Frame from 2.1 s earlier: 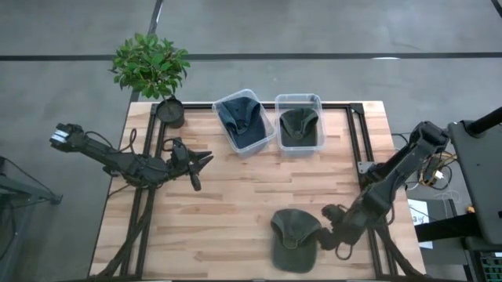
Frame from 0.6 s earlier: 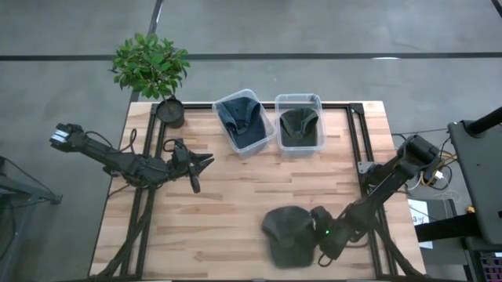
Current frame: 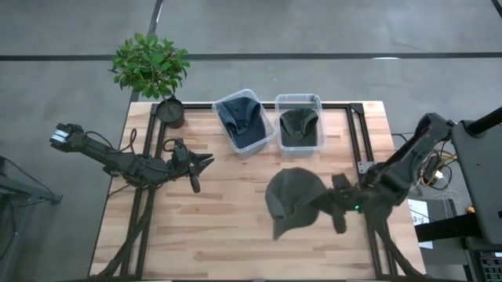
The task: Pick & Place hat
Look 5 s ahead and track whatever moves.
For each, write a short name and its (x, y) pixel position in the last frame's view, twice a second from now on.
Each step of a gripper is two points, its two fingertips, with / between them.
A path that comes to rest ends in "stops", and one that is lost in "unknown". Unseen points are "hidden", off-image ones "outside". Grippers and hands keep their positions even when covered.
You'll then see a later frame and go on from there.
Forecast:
dark green baseball cap: (296, 201) (307, 173) (319, 146) (325, 126) (325, 117) (325, 107) (311, 111) (300, 114) (300, 118) stops
robot's right gripper: (307, 204)/(307, 204) (349, 203)/(349, 203) (336, 178)/(336, 177) (338, 131)/(338, 130) (347, 111)/(347, 111) (333, 118)/(334, 118) (320, 115)/(320, 115) (313, 118)/(313, 118) (314, 119)/(315, 119) (316, 125)/(321, 124) (320, 115)/(323, 114)

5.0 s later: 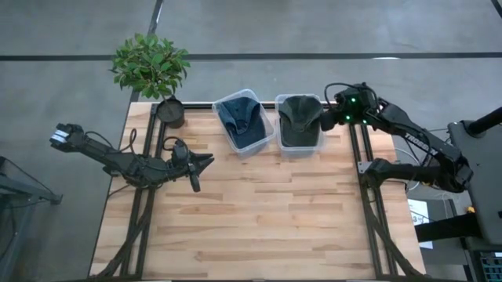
robot's left gripper: (212, 155)/(214, 158) (212, 155)/(214, 158) (212, 155)/(214, 158) (211, 154)/(213, 157) (197, 146)/(198, 148) (187, 144)/(188, 147) (190, 150)/(191, 152) (195, 160)/(195, 163) (196, 162)/(196, 165) (197, 166)/(197, 170) (198, 167)/(198, 170)
robot's right gripper: (320, 115)/(323, 114) (312, 118)/(312, 118) (316, 107)/(316, 107) (321, 124)/(321, 124) (334, 132)/(334, 132) (350, 135)/(350, 135) (348, 151)/(348, 151) (324, 160)/(324, 160) (323, 168)/(323, 168) (320, 171)/(320, 171) (319, 170)/(319, 170)

